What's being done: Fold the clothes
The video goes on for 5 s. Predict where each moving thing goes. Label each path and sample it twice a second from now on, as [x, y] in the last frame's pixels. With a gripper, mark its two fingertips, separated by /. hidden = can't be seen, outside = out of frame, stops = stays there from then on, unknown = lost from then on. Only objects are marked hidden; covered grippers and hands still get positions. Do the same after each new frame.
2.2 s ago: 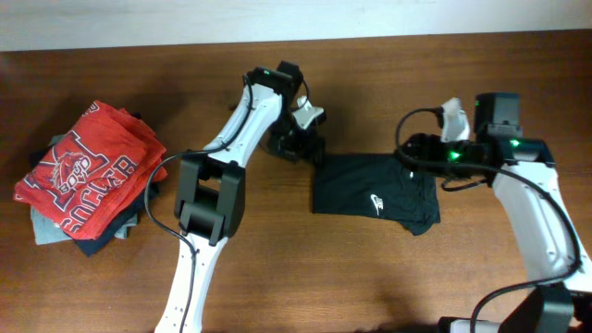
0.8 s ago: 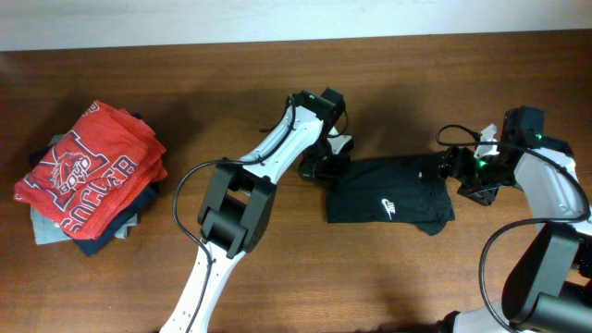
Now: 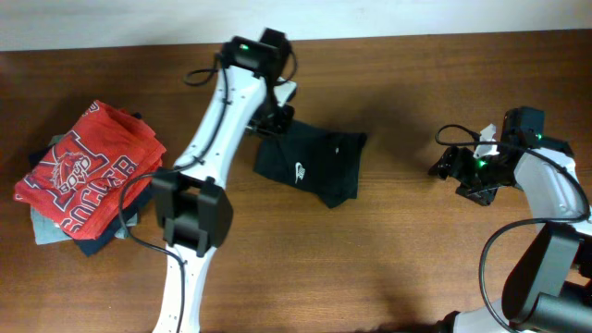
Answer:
black Nike shirt: [313, 160] [335, 163] [350, 164] [350, 164] [350, 164] [350, 164] [350, 164] [359, 178] [361, 181] [363, 184] [363, 186]
robot's left gripper: [273, 140]/[273, 140] [324, 142]/[324, 142] [351, 155]/[353, 156] [351, 166]/[364, 181] [319, 123]/[326, 127] [339, 141]/[342, 142] [338, 158]/[341, 159] [320, 156]/[323, 157] [318, 149]/[339, 155] [342, 173]/[361, 180] [355, 182]/[356, 183]
robot's right gripper: [430, 173]/[456, 191] [430, 174]/[454, 192] [429, 176]/[454, 193] [429, 176]/[454, 193] [421, 172]/[425, 175] [360, 140]/[361, 140] [353, 167]/[353, 167] [364, 182]/[368, 183] [361, 171]/[378, 168] [367, 171]/[385, 166] [367, 171]/[386, 166]

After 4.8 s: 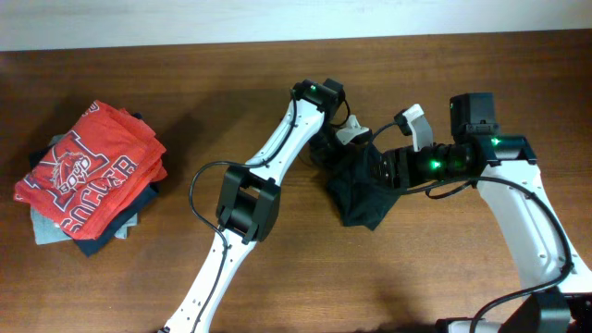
black Nike shirt: [365, 187] [359, 185] [349, 173] [339, 161] [349, 170] [333, 174] [271, 121] [207, 69] [149, 74] [131, 100] [113, 125]
robot's left gripper: [354, 181]/[356, 183] [347, 181]/[348, 181] [319, 161]/[320, 161] [321, 149]/[345, 148] [342, 161]/[346, 161] [330, 168]/[331, 168] [259, 105]/[262, 105] [191, 51]/[195, 51] [123, 92]/[129, 91] [152, 110]/[157, 109] [113, 127]/[116, 126]

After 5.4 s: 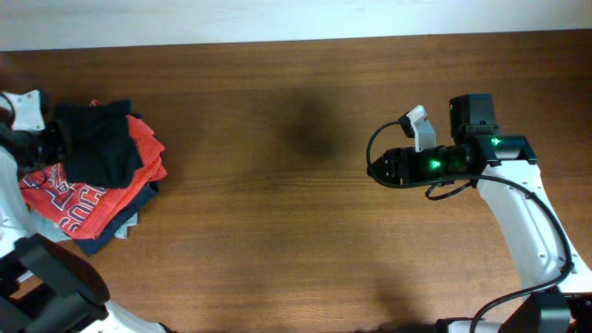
black Nike shirt: [98, 145] [86, 151] [83, 154] [87, 154] stops
robot's left gripper: [73, 147]/[76, 145] [47, 181]/[71, 165] outside/[34, 133] [88, 143]/[88, 143] [81, 156]/[99, 149] [59, 146]/[90, 142] [81, 150]/[142, 154] stops
robot's right gripper: [369, 172]/[389, 170] [369, 172]/[389, 171] [369, 172]/[389, 171] [369, 172]/[389, 171] [369, 171]/[389, 172] [413, 124]/[453, 118] [428, 150]/[483, 142] [422, 160]/[475, 153] [471, 180]/[543, 171] [435, 214]/[490, 209] [413, 226]/[459, 223]

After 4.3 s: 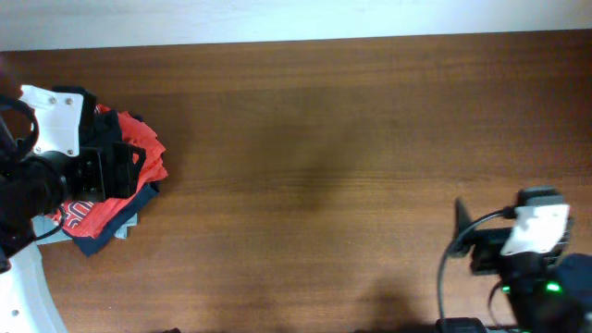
robot's left gripper: [83, 150]/[143, 154] [83, 150]/[143, 154] [83, 150]/[143, 154] [82, 150]/[143, 154] [89, 150]/[150, 157] [116, 154]/[182, 176] [150, 208]/[204, 221] [176, 227]/[223, 240] stops
robot's right gripper: [454, 203]/[517, 197] [417, 222]/[467, 217] [410, 226]/[456, 224] stops

